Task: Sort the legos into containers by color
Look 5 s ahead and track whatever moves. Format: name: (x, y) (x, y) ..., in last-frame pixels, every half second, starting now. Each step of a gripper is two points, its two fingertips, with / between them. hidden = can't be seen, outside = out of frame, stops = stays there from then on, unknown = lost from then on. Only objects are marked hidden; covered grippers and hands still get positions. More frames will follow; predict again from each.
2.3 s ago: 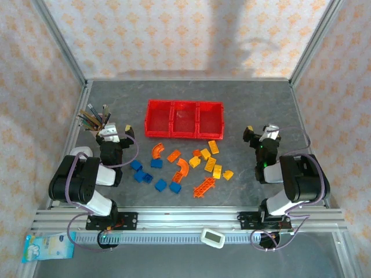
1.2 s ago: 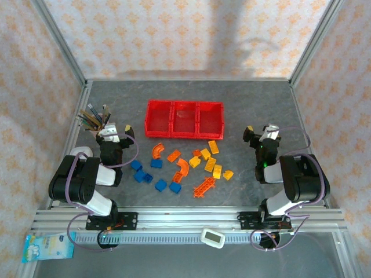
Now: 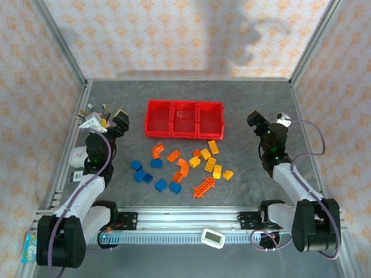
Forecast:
robot's left gripper: (104, 119)/(120, 110) (128, 132)/(144, 125) (143, 151)/(160, 147) (147, 153)/(162, 152) (149, 156)/(161, 155) (152, 154)/(159, 154) (152, 152)/(157, 152) (150, 132)/(155, 131) (152, 116)/(157, 114) (152, 115)/(161, 113) (154, 121)/(165, 119)
robot's right gripper: (255, 113)/(269, 124) (224, 124)/(240, 132) (193, 145)/(211, 147) (187, 147)/(204, 150) (186, 147)/(203, 149) (186, 147)/(203, 150) (186, 147)/(204, 149) (184, 135)/(201, 138) (186, 128)/(203, 132) (186, 126)/(203, 129) (190, 136)/(207, 139)

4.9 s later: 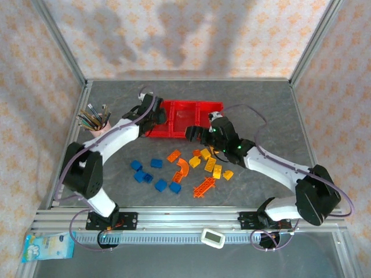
orange rectangular lego: (174, 156) (173, 156) (172, 157) (171, 158) (170, 158) (170, 158) (167, 150) (161, 120) (162, 112) stops
robot's left gripper: (150, 116)/(161, 114) (166, 143)/(178, 144) (167, 151)/(181, 154) (162, 150)/(175, 152) (164, 152)/(174, 153) (166, 152)/(173, 152) (163, 144)/(169, 144) (152, 110)/(158, 109) (155, 105)/(163, 103) (152, 111)/(163, 109) (169, 153)/(183, 154)
robot's right gripper: (188, 131)/(205, 134) (193, 148)/(209, 150) (193, 149)/(210, 151) (193, 149)/(210, 151) (193, 149)/(210, 151) (193, 149)/(210, 151) (192, 144)/(208, 146) (188, 134)/(205, 138) (190, 130)/(206, 133) (191, 132)/(208, 136) (201, 148)/(218, 151)

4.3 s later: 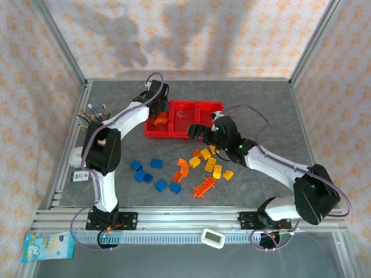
orange curved lego: (183, 167) (183, 167) (183, 167) hidden hidden hidden hidden hidden hidden (158, 124) (158, 124)
robot's left gripper: (153, 105)/(163, 103) (164, 136)/(177, 136) (176, 163)/(191, 165) (176, 167)/(189, 170) (181, 167)/(188, 169) (180, 164)/(187, 165) (165, 136)/(171, 135) (155, 110)/(162, 109) (154, 112)/(164, 111) (160, 131)/(173, 131) (172, 164)/(186, 168)
robot's right gripper: (190, 129)/(207, 133) (197, 141)/(214, 144) (203, 153)/(220, 157) (204, 153)/(220, 157) (204, 153)/(220, 157) (203, 150)/(219, 154) (197, 139)/(213, 144) (191, 131)/(207, 135) (191, 129)/(207, 133) (198, 142)/(214, 144) (204, 160)/(220, 163)

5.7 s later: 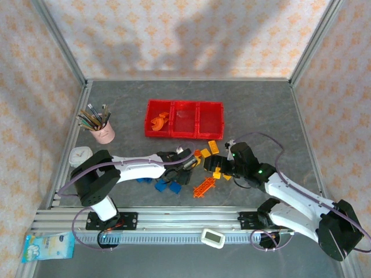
orange rectangular lego: hidden hidden (170, 165) hidden hidden hidden (156, 124) stops
robot's left gripper: (174, 172)/(185, 177) (176, 173)/(182, 176) (165, 152)/(172, 153) (152, 112)/(158, 111) (151, 111)/(162, 110) (159, 119)/(172, 119) (179, 143)/(193, 146) (189, 173)/(202, 180) (198, 180)/(210, 188) (199, 183)/(207, 189) (200, 183)/(205, 187)
robot's right gripper: (205, 163)/(221, 166) (205, 163)/(221, 165) (200, 152)/(216, 155) (194, 140)/(210, 144) (192, 137)/(208, 141) (196, 139)/(212, 143) (208, 148)/(225, 153) (221, 157)/(237, 166) (223, 161)/(239, 170) stops

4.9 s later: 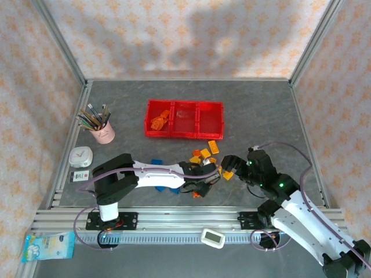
long orange lego chassis: (203, 188) (189, 163) (160, 115) hidden hidden (159, 119) stops
yellow square lego: (195, 162) (195, 162) (195, 162) (195, 162) (195, 162) (195, 162) (196, 164) (198, 167) (199, 170) stops
yellow square lego: (205, 154) (205, 154) (205, 154) (205, 154) (205, 154) (205, 154) (207, 155) (210, 156) stops
robot's left gripper: (200, 184)/(206, 188) (188, 159)/(194, 160) (153, 114)/(159, 113) (152, 110)/(161, 108) (163, 117)/(175, 117) (180, 145)/(193, 149) (184, 147)/(198, 152) (188, 151)/(202, 159) (190, 153)/(204, 161) (191, 152)/(205, 160) (192, 152)/(202, 157)
robot's right gripper: (224, 162)/(239, 171) (216, 153)/(231, 159) (201, 140)/(216, 145) (199, 139)/(214, 143) (202, 139)/(218, 144) (216, 143)/(231, 150) stops

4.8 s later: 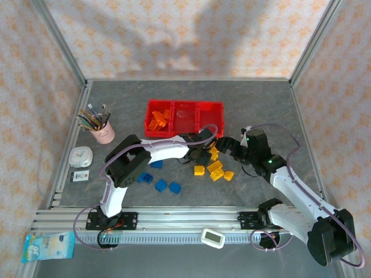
robot's left gripper: (192, 152)/(204, 158) (192, 153)/(201, 157) (193, 153)/(199, 155) (186, 150)/(192, 152) (157, 123)/(163, 123) (155, 111)/(163, 110) (150, 111)/(163, 110) (152, 144)/(171, 145) (151, 153)/(170, 153) (151, 154)/(169, 153) (149, 152)/(168, 151)
robot's right gripper: (217, 144)/(232, 151) (217, 144)/(232, 151) (217, 144)/(232, 151) (216, 143)/(231, 150) (201, 137)/(216, 141) (199, 133)/(214, 138) (196, 136)/(213, 139) (191, 156)/(209, 155) (192, 167)/(207, 166) (192, 168)/(202, 167) (190, 164)/(197, 163)

